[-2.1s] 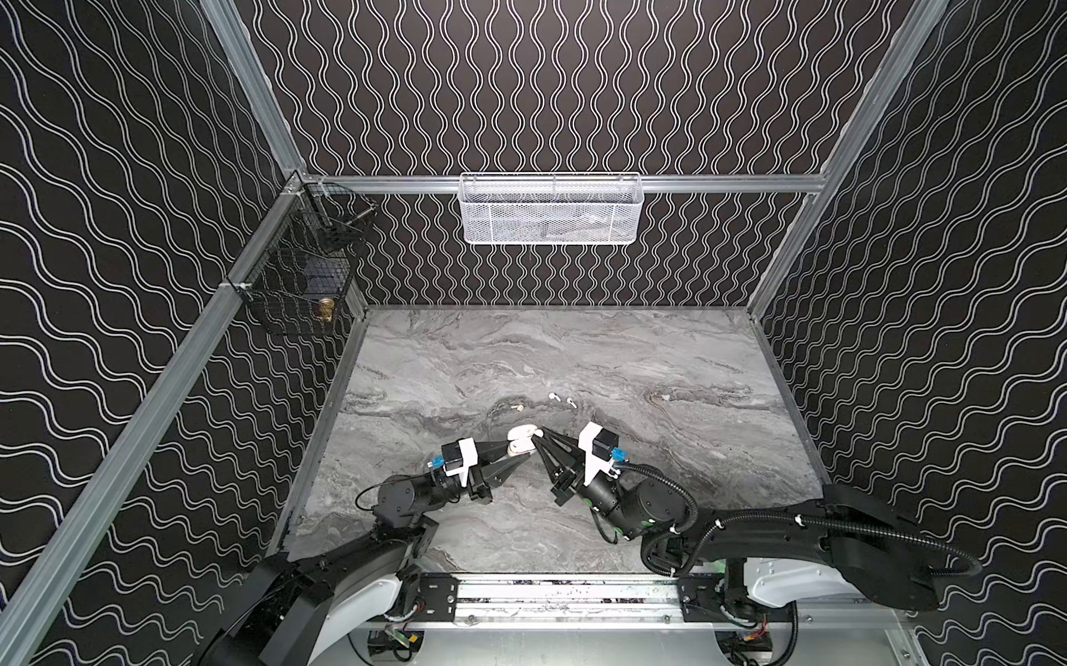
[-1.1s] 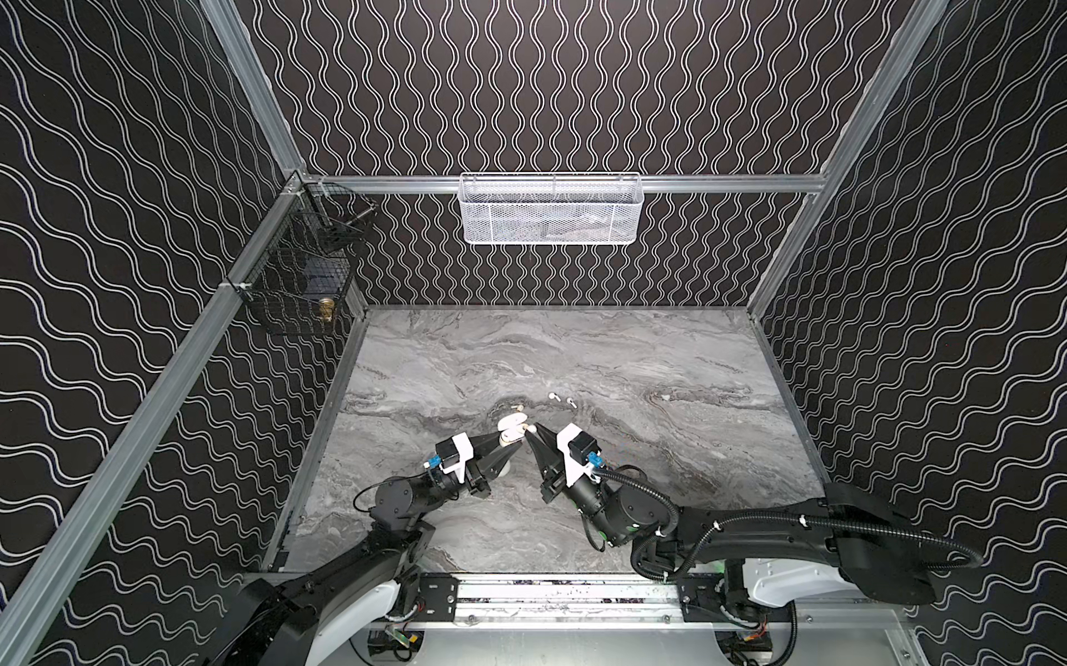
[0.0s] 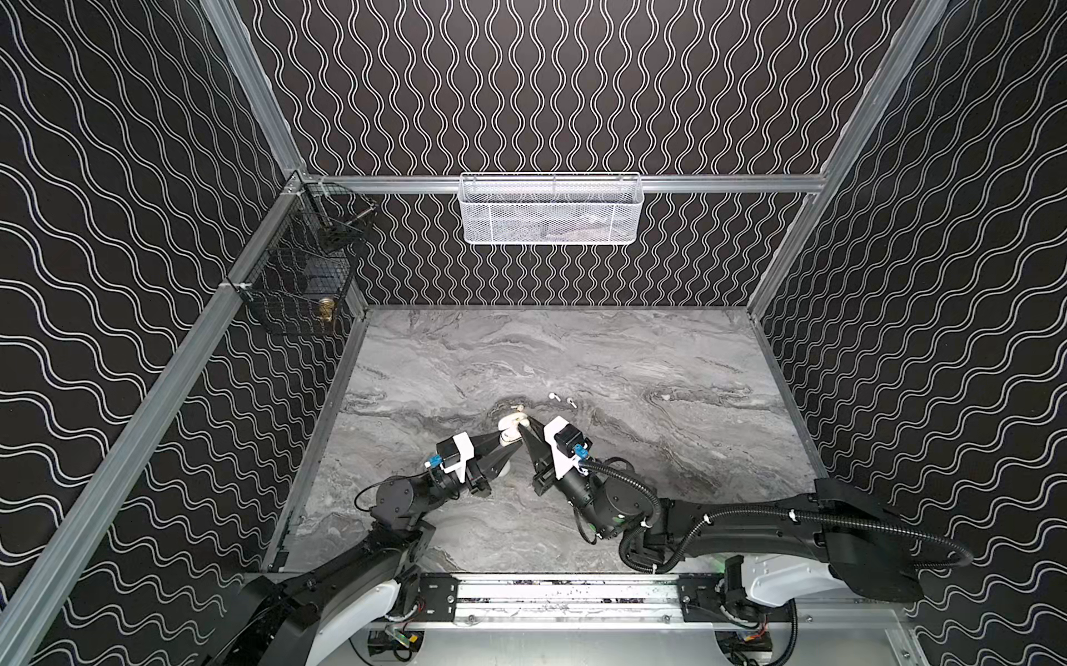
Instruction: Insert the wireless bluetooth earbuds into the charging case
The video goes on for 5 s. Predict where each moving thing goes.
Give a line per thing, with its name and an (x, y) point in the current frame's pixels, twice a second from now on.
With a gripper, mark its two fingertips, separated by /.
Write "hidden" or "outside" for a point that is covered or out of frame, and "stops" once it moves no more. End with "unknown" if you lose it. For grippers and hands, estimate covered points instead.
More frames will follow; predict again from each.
cream charging case: (512, 428) (512, 428) (512, 430) (512, 430) (510, 430) (512, 433) (512, 438) (513, 436) (525, 441) stops
first cream earbud: (522, 421) (524, 424) (527, 426) (527, 425) (523, 428) (525, 431) (519, 439) (520, 438) (531, 444) stops
robot's right gripper: (521, 425)/(527, 420) (522, 426)/(528, 421) (525, 429)/(531, 424) (524, 429)/(530, 424) (521, 432)/(527, 428) (524, 435)/(528, 432) (529, 440)/(534, 436) (536, 459)/(553, 436) (539, 467)/(553, 425) (535, 470)/(544, 434) (540, 486)/(545, 447)

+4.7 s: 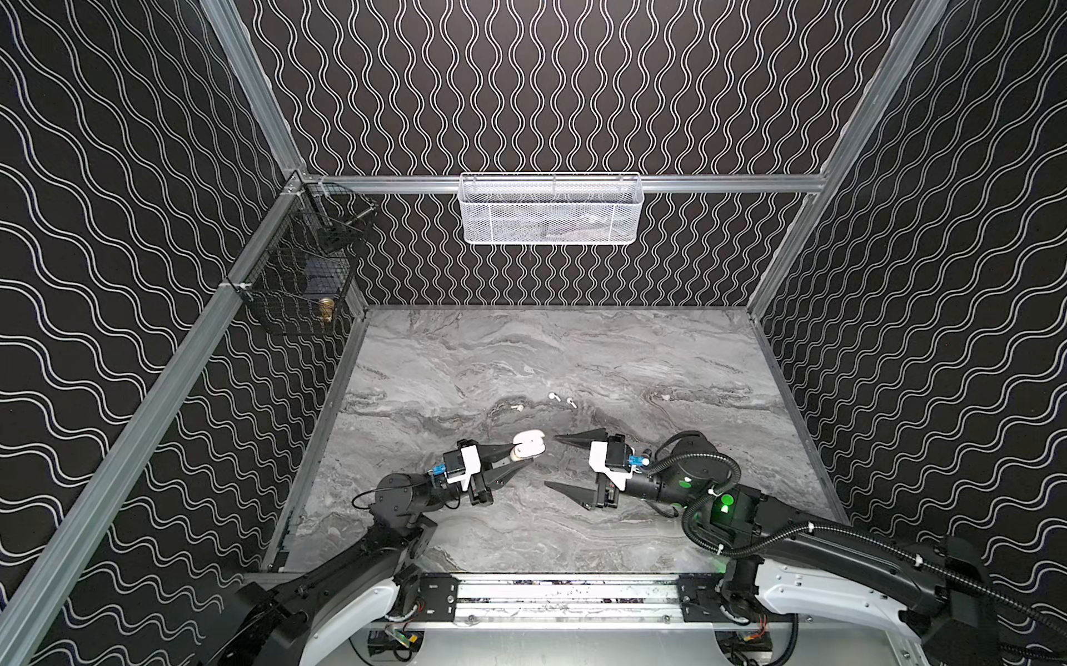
cream charging case: (527, 445) (527, 443) (526, 441) (526, 440) (527, 443) (514, 431) (483, 406) (475, 405) stops
first cream earbud: (533, 448) (532, 446) (531, 445) (531, 444) (532, 446) (521, 433) (490, 407) (481, 406) stops
robot's left gripper: (527, 446)/(530, 456) (526, 445)/(530, 455) (526, 445)/(529, 455) (525, 443)/(529, 453) (527, 446)/(530, 455) (525, 440)/(529, 450) (485, 412)/(491, 416) (472, 409)/(479, 413) stops
robot's right gripper: (546, 481)/(554, 440) (534, 481)/(540, 444) (538, 477)/(544, 441) (532, 471)/(539, 436) (532, 467)/(537, 438) (546, 466)/(554, 436) (557, 376)/(571, 372) (514, 407)/(531, 403) (512, 410)/(528, 405) (529, 409)/(542, 405) (531, 399)/(546, 394)

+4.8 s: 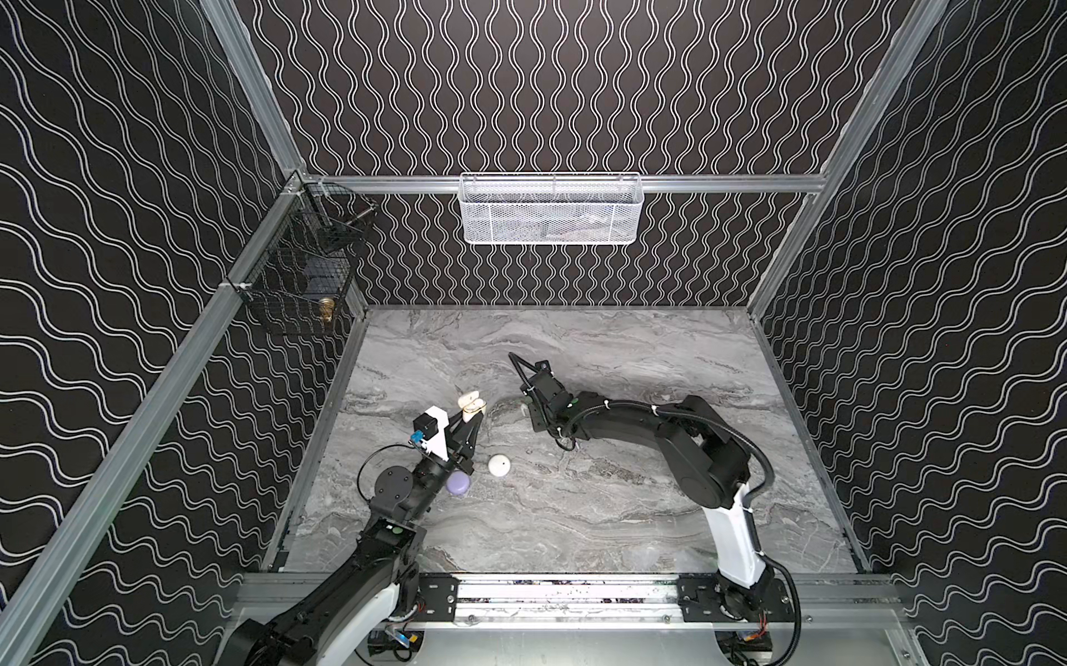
cream charging case: (470, 405) (471, 405) (470, 405) (470, 405) (470, 405) (472, 405) (482, 408) (484, 405) (484, 397) (501, 415) (499, 415)
robot's left gripper: (472, 409)/(479, 413) (472, 409)/(479, 413) (472, 409)/(478, 412) (472, 409)/(479, 412) (473, 409)/(479, 413) (473, 409)/(480, 413) (486, 415)/(492, 420) (479, 396)/(485, 401) (491, 405)/(498, 411) (504, 416)/(510, 423) (502, 417)/(509, 424)
robot's right gripper: (539, 408)/(552, 404) (514, 394)/(530, 390) (517, 403)/(531, 399) (517, 404)/(527, 400) (520, 406)/(527, 404) (534, 411)/(540, 410) (534, 390)/(540, 389) (524, 379)/(531, 377) (511, 368)/(518, 365) (510, 409)/(515, 406) (508, 404)/(514, 401)

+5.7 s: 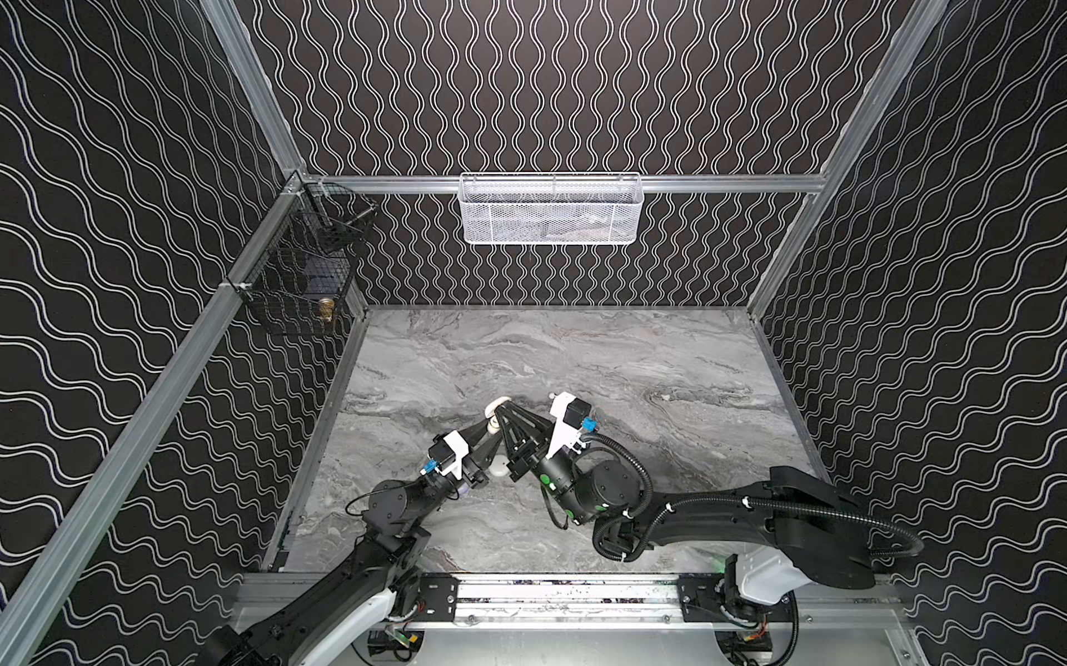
robot's right gripper: (499, 408)/(505, 405) (497, 409)/(502, 406) (502, 411)/(508, 408) (507, 415)/(512, 412) (501, 412)/(507, 409) (502, 419)/(507, 416) (508, 426)/(514, 422) (520, 427)/(536, 418) (541, 402)/(550, 396) (505, 411)/(512, 407) (528, 399)/(535, 395)

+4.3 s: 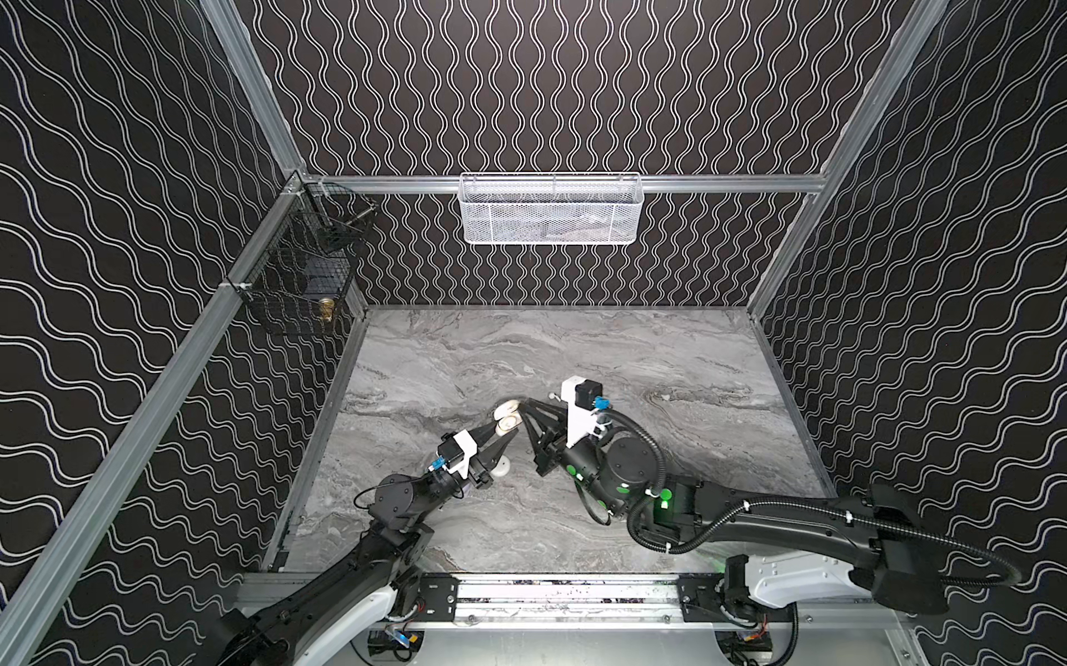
cream charging case: (507, 416) (510, 416) (527, 422) (541, 431) (521, 418) (481, 386) hidden hidden (469, 393) stops
robot's left gripper: (508, 419)/(514, 427) (509, 420)/(515, 428) (526, 420)/(531, 429) (542, 432)/(546, 441) (538, 428)/(542, 437) (479, 380)/(485, 380) (464, 401)/(470, 398) (467, 399)/(472, 396) (461, 401)/(478, 390) (437, 414)/(463, 398) (431, 414)/(457, 398)
robot's right gripper: (521, 405)/(528, 401) (505, 412)/(509, 409) (563, 344)/(577, 340) (531, 395)/(544, 383) (540, 415)/(549, 403) (560, 401)/(581, 388) (513, 451)/(540, 425) (485, 469)/(520, 445) (483, 479)/(517, 456) (494, 474)/(529, 453) (523, 457)/(551, 444)

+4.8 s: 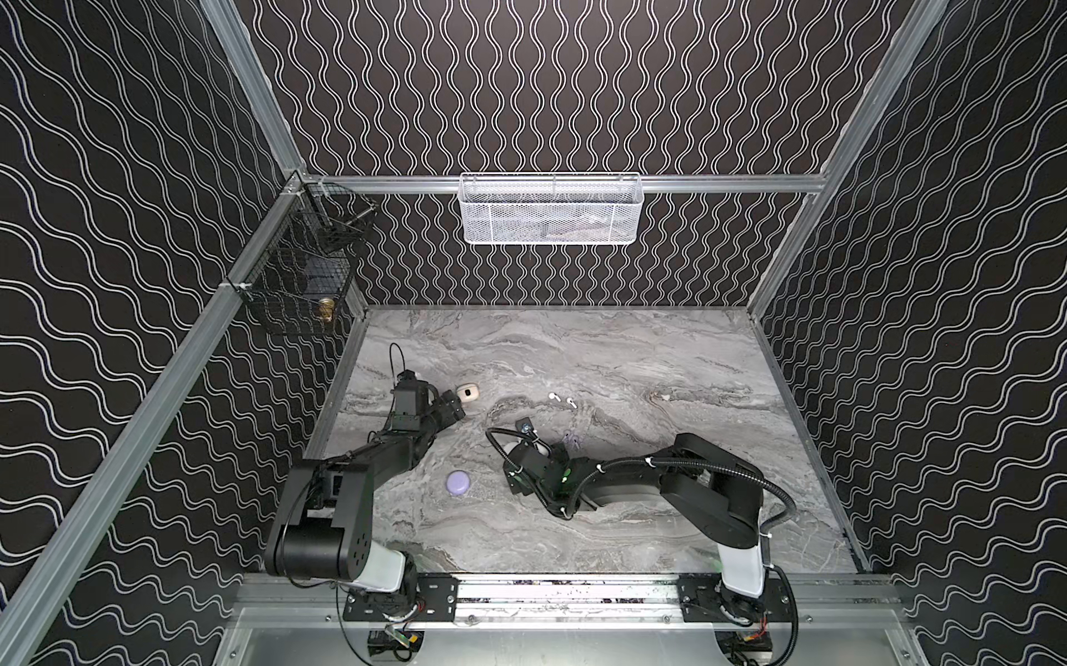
robot's right gripper: (512, 465)/(547, 448) (528, 450)/(550, 441) (511, 451)/(544, 437) (506, 453)/(537, 440) (523, 457)/(552, 443) (502, 449)/(532, 431) (514, 458)/(544, 434) (520, 467)/(549, 437) (529, 466)/(556, 435) (531, 465)/(555, 438) (523, 457)/(547, 430)

